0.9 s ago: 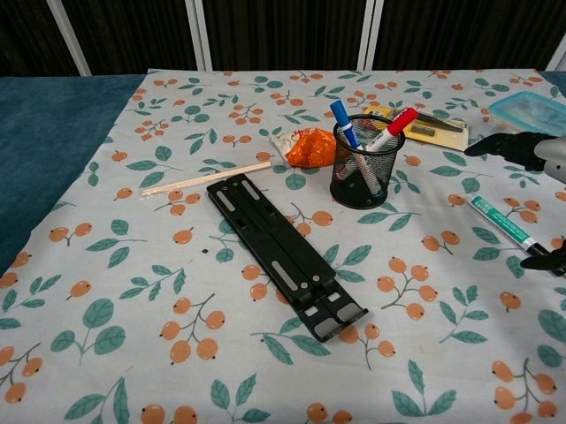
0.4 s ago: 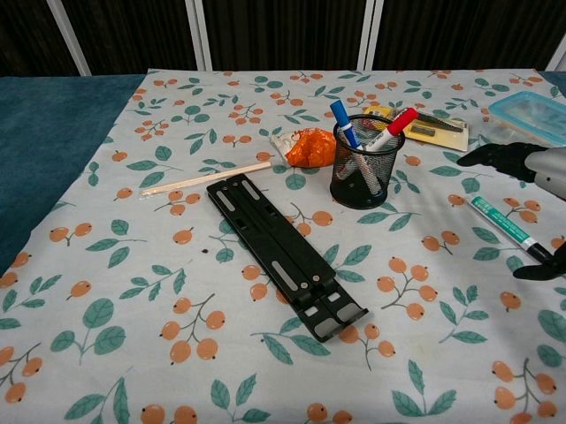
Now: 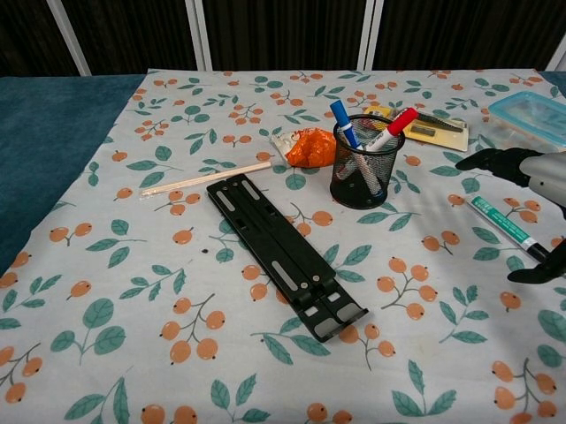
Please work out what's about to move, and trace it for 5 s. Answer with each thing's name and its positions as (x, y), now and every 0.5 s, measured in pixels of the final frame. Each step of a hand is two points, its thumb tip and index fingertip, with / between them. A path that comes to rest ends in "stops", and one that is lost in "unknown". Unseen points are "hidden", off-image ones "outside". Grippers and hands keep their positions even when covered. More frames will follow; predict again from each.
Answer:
green marker with black cap: (517, 236) (517, 236) (517, 236) (517, 236) (518, 231) (519, 231) (516, 201) (501, 105) (468, 52) (428, 83) (393, 135)
right robot hand: (508, 277)/(456, 166) (515, 260)/(480, 185) (508, 249)/(495, 201) (512, 248)/(504, 204) (519, 245)/(516, 213) (524, 244)/(523, 223) (523, 213)/(521, 195) (510, 116)/(502, 93) (482, 60)/(466, 34) (451, 75)/(429, 53) (423, 101)/(398, 69)

